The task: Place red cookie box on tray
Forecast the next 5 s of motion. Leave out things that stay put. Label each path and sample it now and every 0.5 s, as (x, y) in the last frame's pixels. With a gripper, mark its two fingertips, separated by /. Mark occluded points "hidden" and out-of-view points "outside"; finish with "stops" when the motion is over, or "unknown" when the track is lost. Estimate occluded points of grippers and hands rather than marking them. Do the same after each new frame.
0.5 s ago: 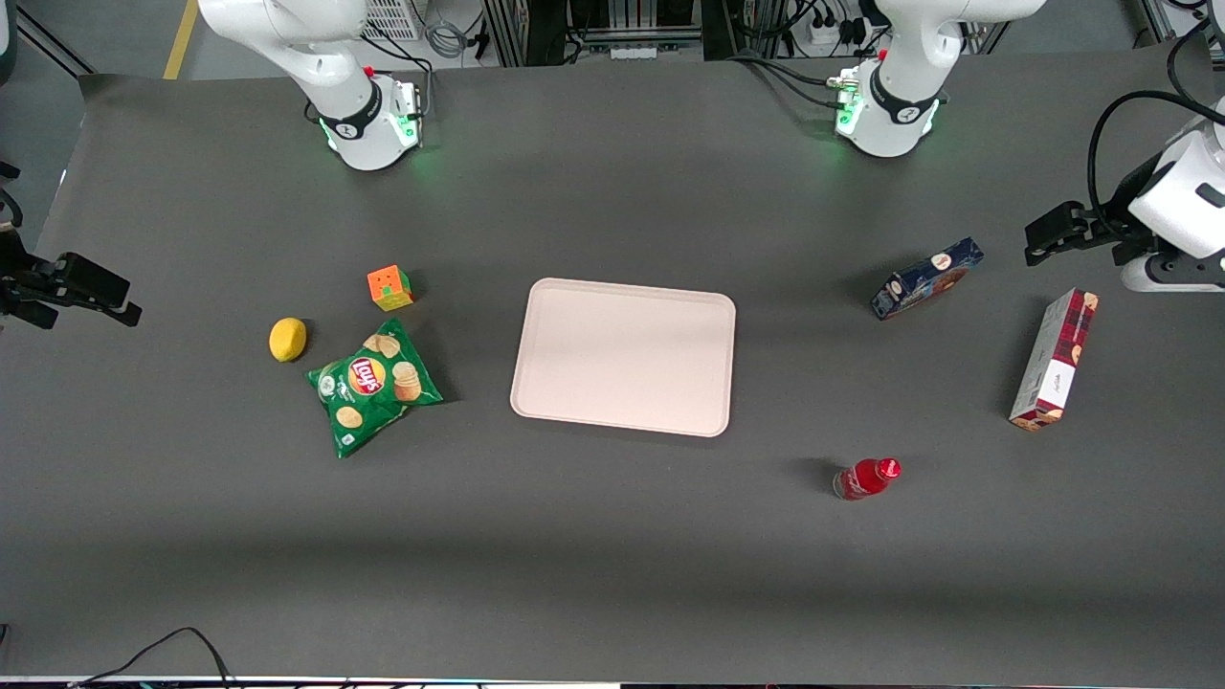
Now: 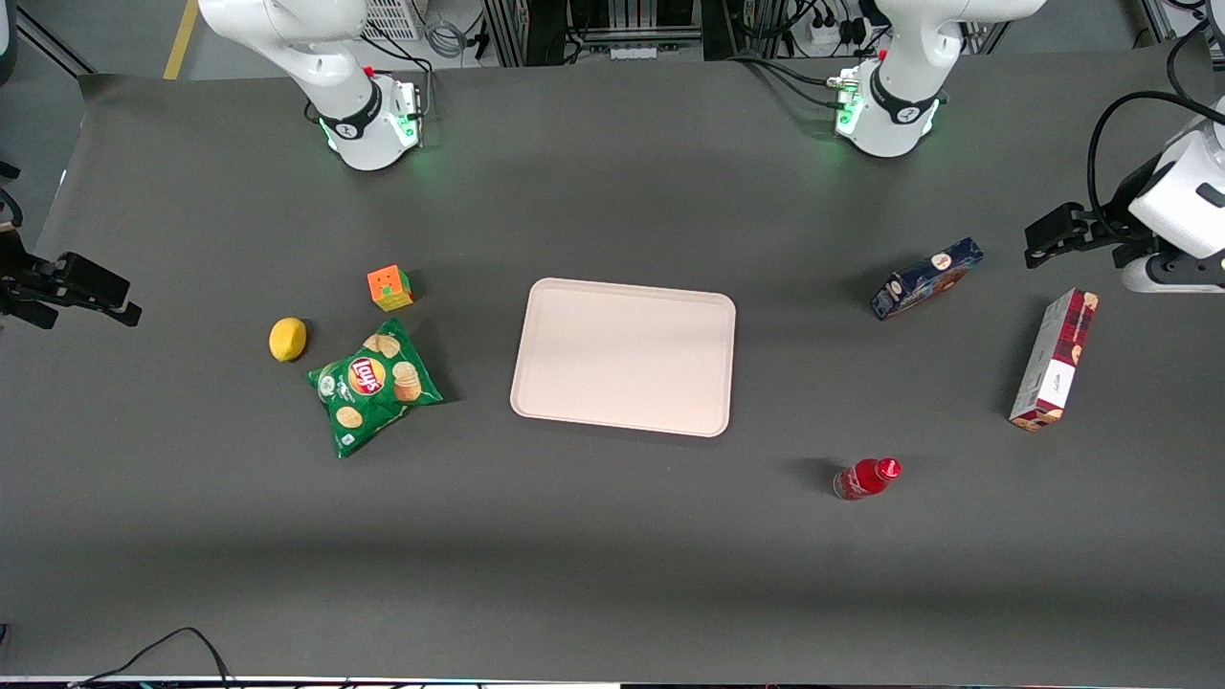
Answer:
red cookie box: (1055, 360) (1055, 360) (1055, 360) (1055, 360) (1055, 360) (1055, 360) (1055, 360) (1062, 363) (1008, 341) (949, 316) (863, 323)
gripper: (1031, 261)/(1112, 260) (1057, 290)/(1138, 297) (1104, 320)/(1179, 333) (1059, 331)/(1121, 351) (1047, 336)/(1105, 356) (1037, 346)/(1092, 366) (1044, 354)/(1067, 362) (1052, 356)/(1069, 362) (1070, 356)/(1090, 363) (958, 317)/(980, 320) (797, 304)/(817, 305)

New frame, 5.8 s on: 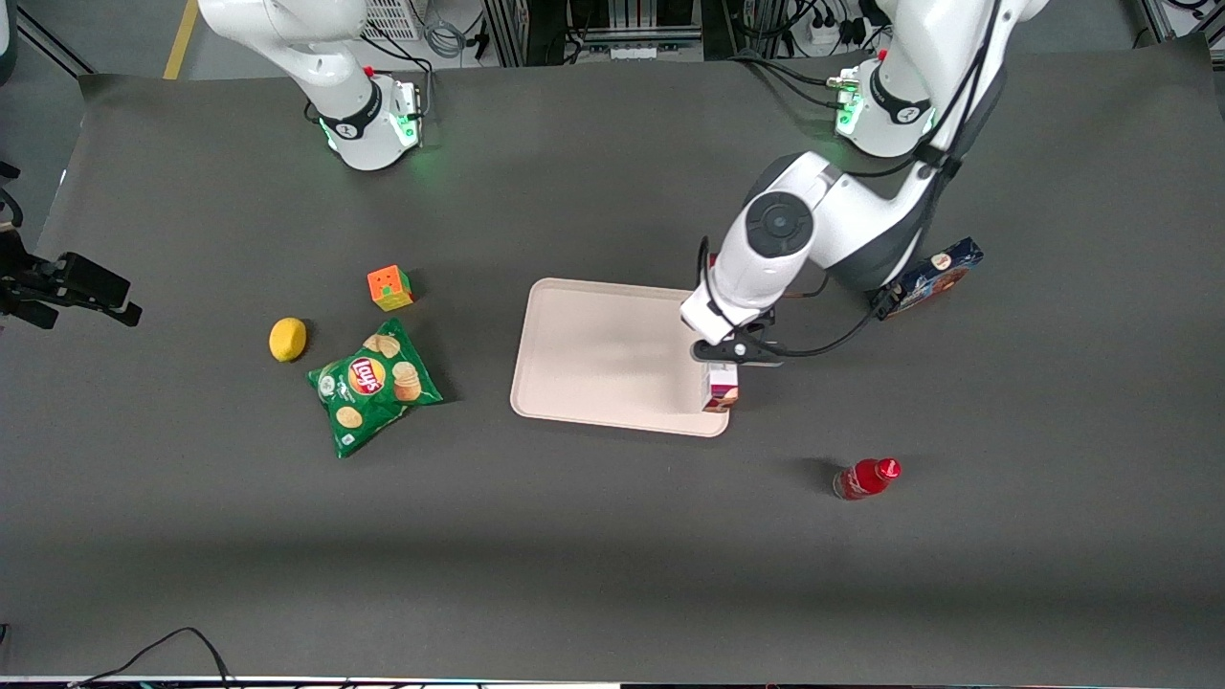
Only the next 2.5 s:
gripper: (709, 333)/(725, 334) (697, 347)/(712, 347) (699, 357)/(722, 357) (686, 367)/(738, 366) (775, 363)/(838, 365) (973, 310)/(1052, 309)

